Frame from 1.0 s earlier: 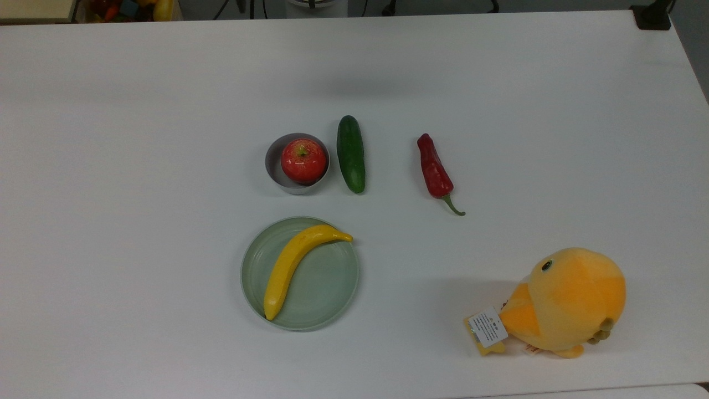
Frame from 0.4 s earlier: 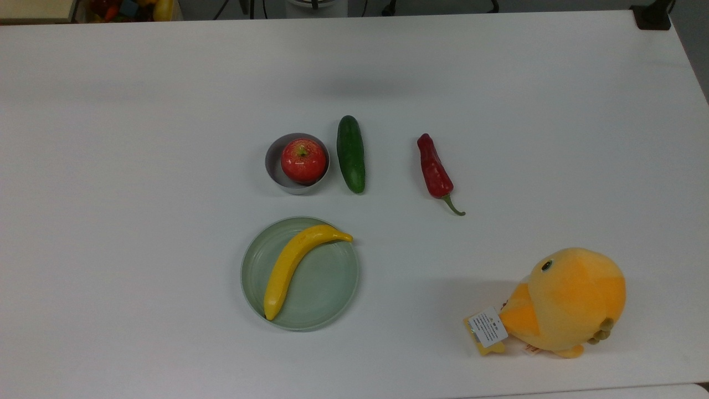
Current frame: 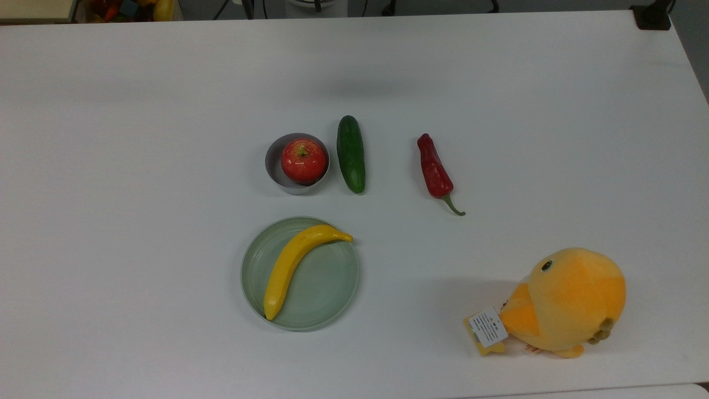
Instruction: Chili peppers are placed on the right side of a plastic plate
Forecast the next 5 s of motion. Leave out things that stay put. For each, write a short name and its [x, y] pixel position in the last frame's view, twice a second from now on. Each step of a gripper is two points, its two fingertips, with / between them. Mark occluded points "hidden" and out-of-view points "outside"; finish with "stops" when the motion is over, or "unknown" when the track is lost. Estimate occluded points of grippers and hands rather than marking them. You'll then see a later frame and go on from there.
black two-finger gripper: [248, 17]/[319, 11] [304, 29]/[368, 15] [350, 39]/[410, 23] [377, 69]/[436, 52] [400, 112]/[456, 99] [404, 142]/[457, 131] [406, 159]/[456, 150] [403, 167]/[452, 161] [412, 170]/[442, 164] [416, 170]/[439, 164] [412, 164]/[433, 159]

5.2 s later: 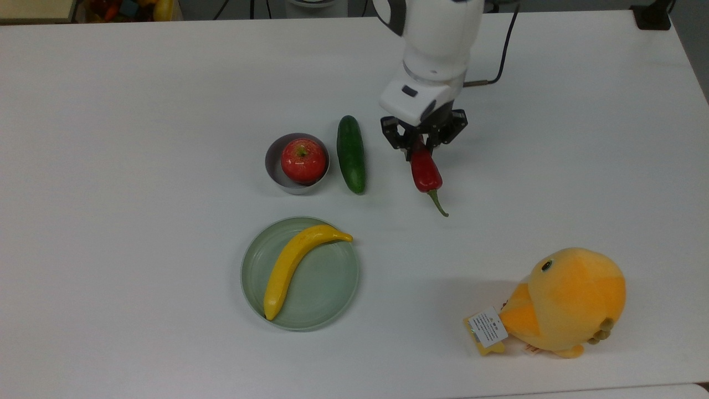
red chili pepper: [424, 167] [364, 158] [287, 173] [229, 208] [198, 247] [201, 265] [202, 274] stops
black two-finger gripper: [409, 161]/[430, 155] [349, 149]/[372, 144] [274, 161]/[296, 157] [220, 197]/[243, 197] [192, 235]/[216, 239] [194, 253]/[217, 258] [191, 259]/[221, 263] [176, 257]/[232, 263] [140, 200]/[204, 208] [132, 73]/[202, 82] outside

